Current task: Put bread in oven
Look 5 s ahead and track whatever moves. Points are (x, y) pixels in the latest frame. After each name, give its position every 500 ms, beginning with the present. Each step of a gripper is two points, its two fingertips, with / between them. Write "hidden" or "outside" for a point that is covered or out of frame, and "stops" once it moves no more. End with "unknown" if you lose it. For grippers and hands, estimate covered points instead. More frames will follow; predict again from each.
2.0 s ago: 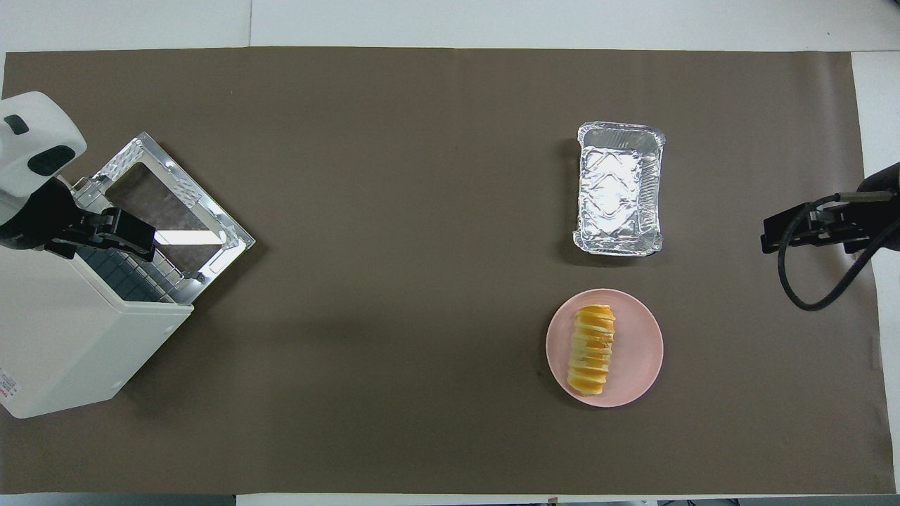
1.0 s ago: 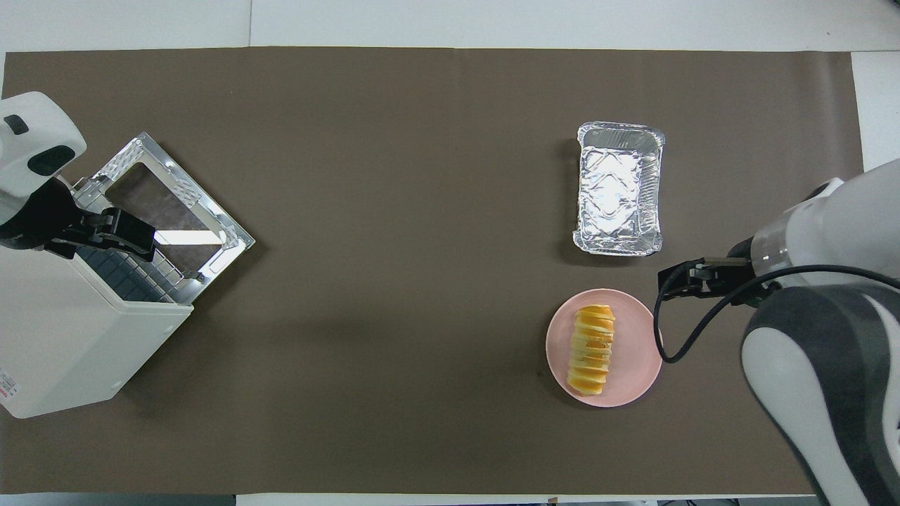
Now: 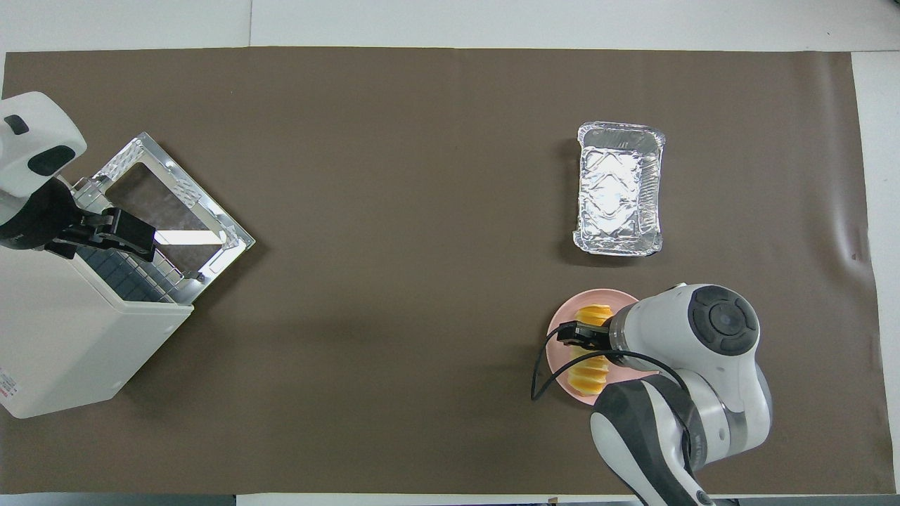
yellow ridged bread: (592, 350) (592, 350) (592, 342) (654, 251) (634, 199) (620, 197) (607, 196) (603, 198) (603, 198) (604, 198) (610, 199)
robot's right gripper: (617, 353)/(567, 340) (602, 358)/(572, 350) (593, 349)/(583, 346) (656, 259)/(648, 258) (632, 197)/(625, 196) (625, 202)/(619, 201) (609, 202)/(603, 201) (623, 198)/(589, 191) (669, 193)/(622, 183) (683, 210)/(638, 200) (656, 219)/(647, 217)

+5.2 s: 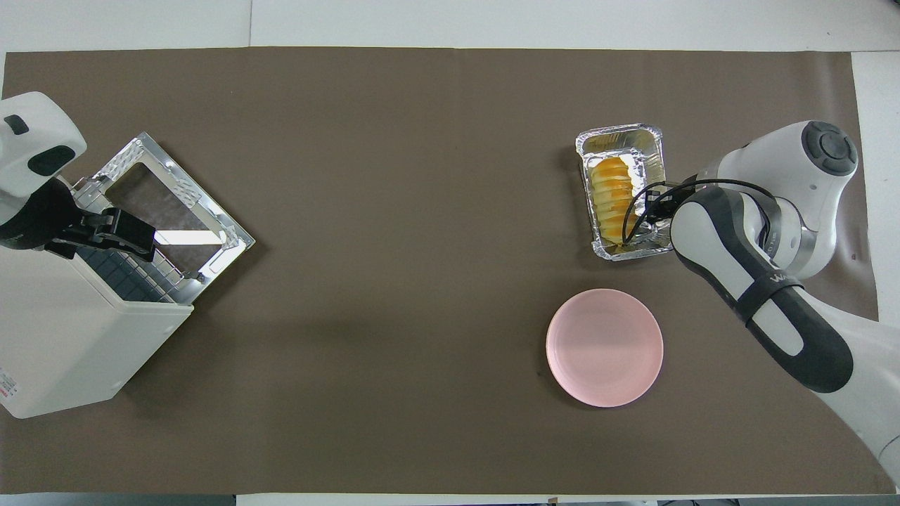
yellow ridged bread: (613, 200) (596, 160) (429, 178) (402, 198) (399, 211) stops
aluminium foil tray: (624, 193) (607, 166) (434, 186) (405, 205) (404, 218) stops
robot's left gripper: (144, 251)/(69, 250) (144, 251)/(69, 250) (144, 251)/(69, 250) (144, 251)/(69, 250) (144, 251)/(69, 250) (151, 235)/(76, 232) (216, 219)/(145, 220) (411, 189)/(351, 197) (463, 217)/(411, 224) (459, 234)/(424, 238) (443, 239)/(442, 239)
robot's right gripper: (652, 215)/(652, 214) (593, 182)/(592, 182) (459, 229)/(458, 229) (437, 240)/(437, 240) (447, 251)/(433, 251) (519, 221)/(465, 219) (637, 200)/(574, 196) (774, 223)/(701, 218) (820, 234)/(746, 227) (832, 212)/(759, 205) (838, 207)/(764, 205)

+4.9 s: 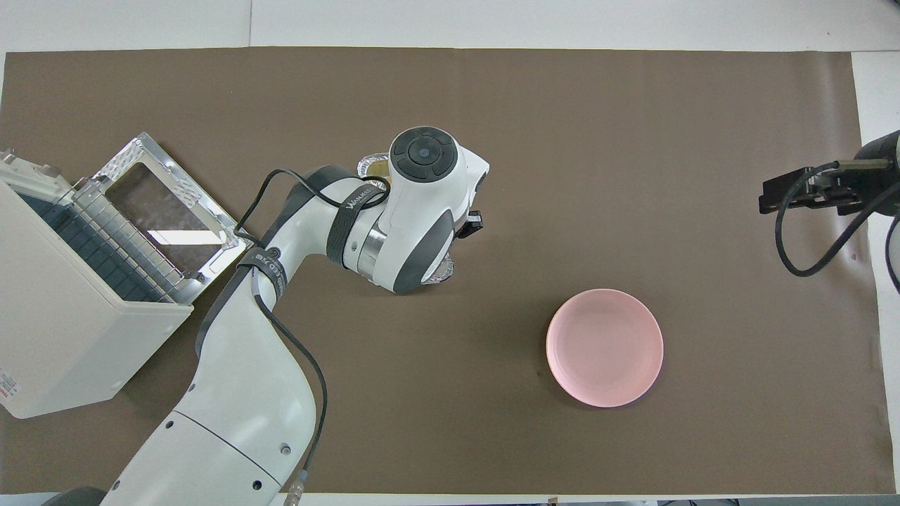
yellow ridged bread: (399, 212) (357, 206) (243, 180) (154, 190) (108, 213) (109, 224) (91, 239) (79, 246) stops
aluminium foil tray: (405, 218) (361, 213) (249, 187) (163, 197) (114, 220) (112, 228) (94, 235) (82, 240) stops
robot's left gripper: (447, 238)/(439, 239) (415, 218)/(414, 218) (292, 176)/(291, 176) (200, 180)/(199, 181) (164, 207)/(163, 207) (152, 226)/(151, 226) (139, 233)/(138, 234) (130, 239)/(125, 243) (139, 187)/(90, 219) (129, 172)/(59, 187) (105, 224)/(34, 223)

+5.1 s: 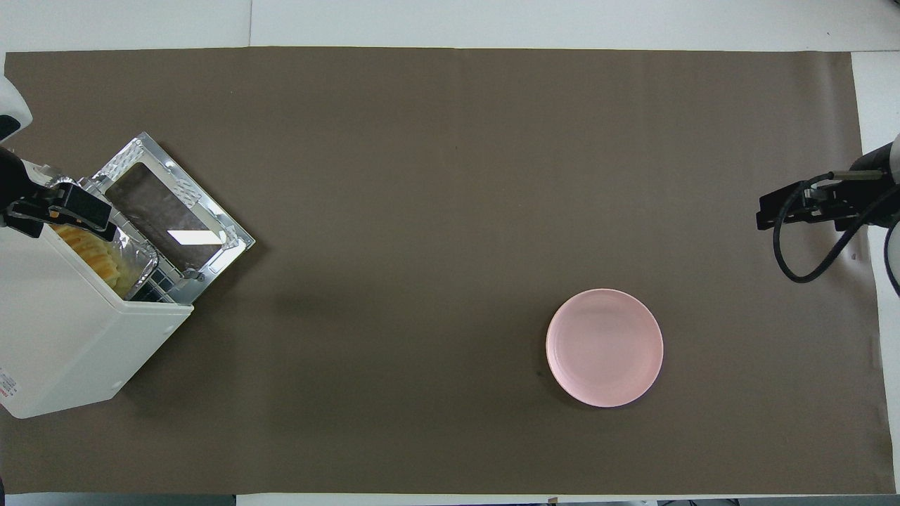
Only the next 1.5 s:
robot's left gripper: (104, 232)/(34, 229) (116, 236)/(47, 230) (105, 248)/(33, 241) (119, 263)/(48, 252)

